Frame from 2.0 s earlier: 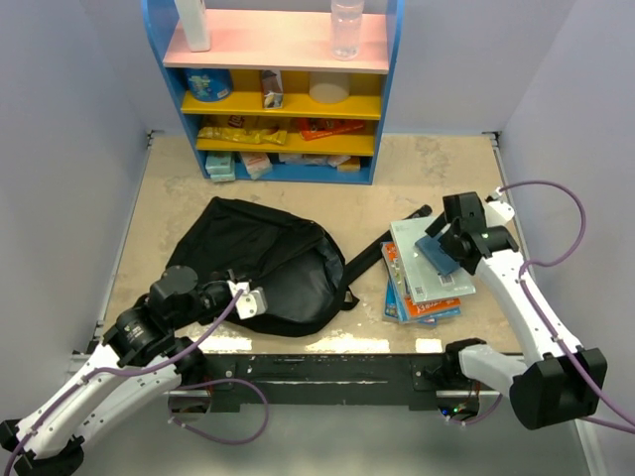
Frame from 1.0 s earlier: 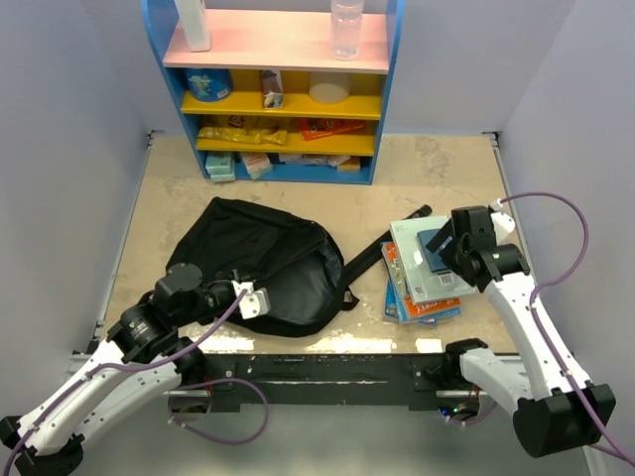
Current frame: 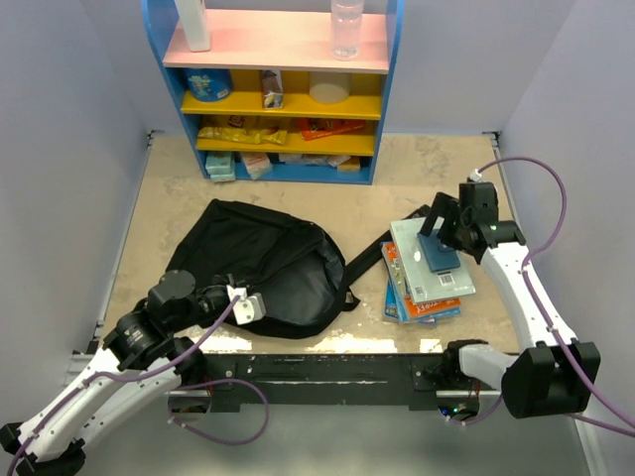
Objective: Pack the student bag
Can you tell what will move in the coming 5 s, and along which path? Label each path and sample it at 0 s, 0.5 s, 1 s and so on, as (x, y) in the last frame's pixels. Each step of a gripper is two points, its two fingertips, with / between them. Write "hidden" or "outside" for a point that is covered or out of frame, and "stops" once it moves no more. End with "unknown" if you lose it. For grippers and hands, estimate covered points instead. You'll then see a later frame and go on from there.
blue wallet: (438, 250) (431, 248) (423, 246) (416, 244) (404, 245) (382, 242) (340, 263) (302, 284) (284, 286) (279, 284) (276, 281)
black backpack: (260, 270) (260, 270) (260, 270) (260, 270) (260, 270) (260, 269) (259, 268) (256, 270) (253, 272) (251, 273) (248, 276)
robot's left gripper: (261, 277)/(261, 277) (262, 277)/(262, 277) (264, 276)/(264, 276) (264, 276)/(264, 276) (264, 276)/(264, 276) (265, 273)/(265, 273) (258, 261)/(258, 262) (257, 261)/(257, 261) (259, 261)/(260, 262) (264, 263)/(264, 264) (271, 270)/(271, 270)
robot's right gripper: (425, 230)/(457, 243) (417, 237)/(445, 249) (404, 235)/(434, 244) (404, 235)/(432, 242) (412, 241)/(412, 241) (397, 232)/(397, 232) (348, 248)/(348, 248) (305, 269)/(305, 269) (298, 274)/(298, 274) (286, 276)/(286, 276) (264, 270)/(264, 270)

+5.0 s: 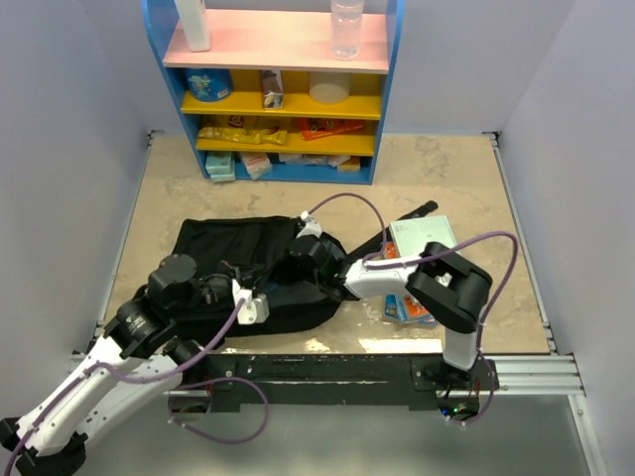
blue wallet: (276, 281) hidden (310, 285) (308, 285) (308, 284) (312, 277) (316, 272) stops
black backpack: (248, 277) (260, 286) (261, 289) (261, 289) (261, 287) (264, 278) (268, 269) (275, 268) stops
robot's left gripper: (269, 265)/(269, 265) (266, 278)/(266, 278) (271, 294)/(271, 294) (271, 293)/(271, 294) (270, 293)/(270, 294) (269, 290)/(269, 290) (269, 266)/(269, 266) (262, 258)/(266, 271) (288, 233)/(301, 274) (288, 233)/(305, 268) (284, 242)/(284, 242)
robot's right gripper: (267, 266)/(267, 266) (301, 251)/(301, 251) (316, 263)/(344, 264) (328, 271)/(352, 254) (305, 284)/(321, 259) (298, 242)/(298, 241) (324, 230)/(324, 230) (324, 239)/(324, 239) (316, 228)/(316, 228) (313, 230)/(313, 230) (315, 242)/(337, 228)

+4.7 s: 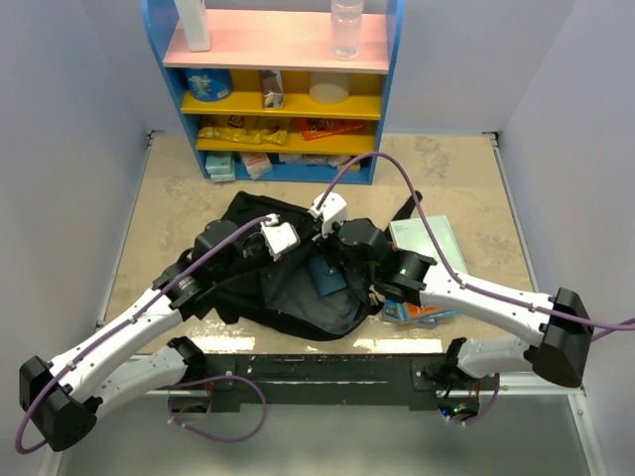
blue wallet: (326, 275) (315, 272) (313, 273) (310, 272) hidden (303, 276) (302, 277) (299, 278) (306, 275) (327, 270) (316, 275)
black backpack: (280, 268) (275, 269) (274, 269) (270, 270) (270, 273) (270, 275) (272, 279) (268, 280) (267, 280) (276, 280) (276, 281)
robot's left gripper: (294, 244)/(294, 244) (278, 247)/(279, 248) (281, 245)/(282, 246) (282, 244)/(283, 244) (284, 247)/(285, 248) (284, 250)/(284, 251) (287, 262)/(287, 262) (291, 268)/(291, 268) (291, 268)/(291, 268) (291, 266)/(291, 267) (297, 254)/(297, 254)
robot's right gripper: (315, 235)/(316, 235) (318, 248)/(339, 236) (301, 285)/(320, 274) (308, 286)/(334, 277) (312, 279)/(338, 273) (315, 270)/(318, 269) (306, 271)/(325, 268) (303, 275)/(319, 274) (315, 270)/(315, 270) (341, 266)/(341, 266) (322, 269)/(322, 269)

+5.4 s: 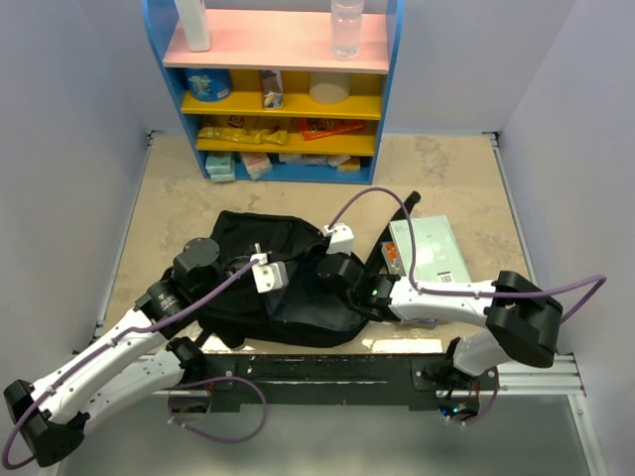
robot's right gripper: (319, 269)/(319, 269) (307, 280)/(307, 280) (284, 287)/(293, 283) (296, 283)/(296, 283) (286, 265)/(305, 255) (377, 228)/(407, 232) (435, 233)/(463, 251) (441, 245)/(469, 268) (444, 229)/(472, 249) (437, 239)/(456, 254) (435, 250)/(451, 265)

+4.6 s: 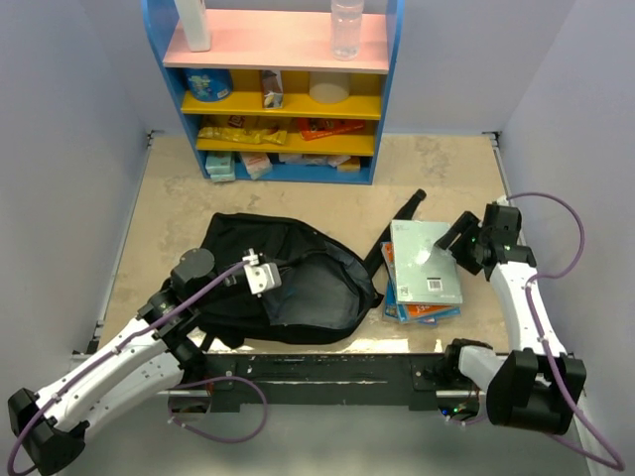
pale green book: (425, 262) (421, 263) (413, 265) (402, 267) (397, 267) (394, 265) (393, 262) (392, 258) (390, 254) (389, 250) (369, 246)
robot's left gripper: (295, 262)/(295, 262) (298, 261)/(298, 261) (322, 262)/(323, 262) (339, 254)/(339, 254) (336, 253)/(337, 254) (329, 255)/(329, 255) (327, 259)/(328, 259) (327, 260)/(327, 260) (327, 260)/(328, 260) (326, 257)/(326, 258) (317, 242)/(317, 243)
robot's right gripper: (437, 244)/(454, 259) (435, 250)/(451, 264) (433, 254)/(444, 264) (421, 262)/(435, 275) (406, 275)/(423, 290) (396, 300)/(412, 315) (395, 301)/(409, 319) (395, 284)/(405, 302) (377, 287)/(384, 300) (380, 279)/(383, 283) (365, 274)/(368, 276)

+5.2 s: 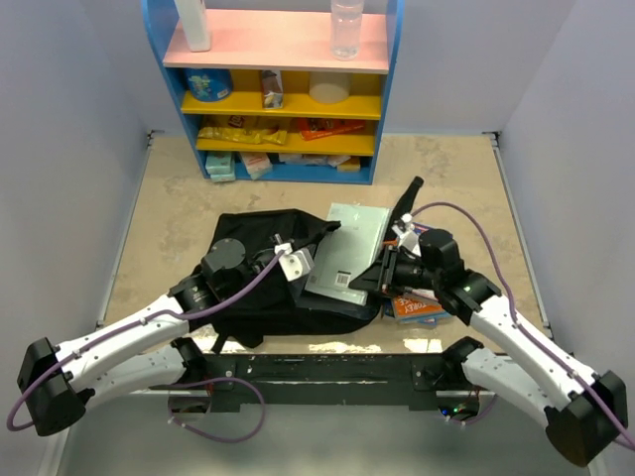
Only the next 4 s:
pale green book: (348, 254) (330, 259) (332, 268) (329, 269) (295, 269) (275, 269) (273, 271) stops
robot's left gripper: (314, 238)/(315, 238) (308, 238)/(308, 239) (300, 229)/(300, 229) (300, 226)/(300, 226) (309, 232)/(309, 232) (308, 234)/(308, 234) (301, 244)/(301, 245) stops
robot's right gripper: (351, 285)/(354, 286) (337, 290)/(340, 291) (340, 298)/(344, 299) (341, 302)/(344, 304) (297, 288)/(300, 289) (272, 274)/(292, 275) (321, 250)/(346, 247) (390, 293)/(390, 293) (407, 329)/(407, 329)

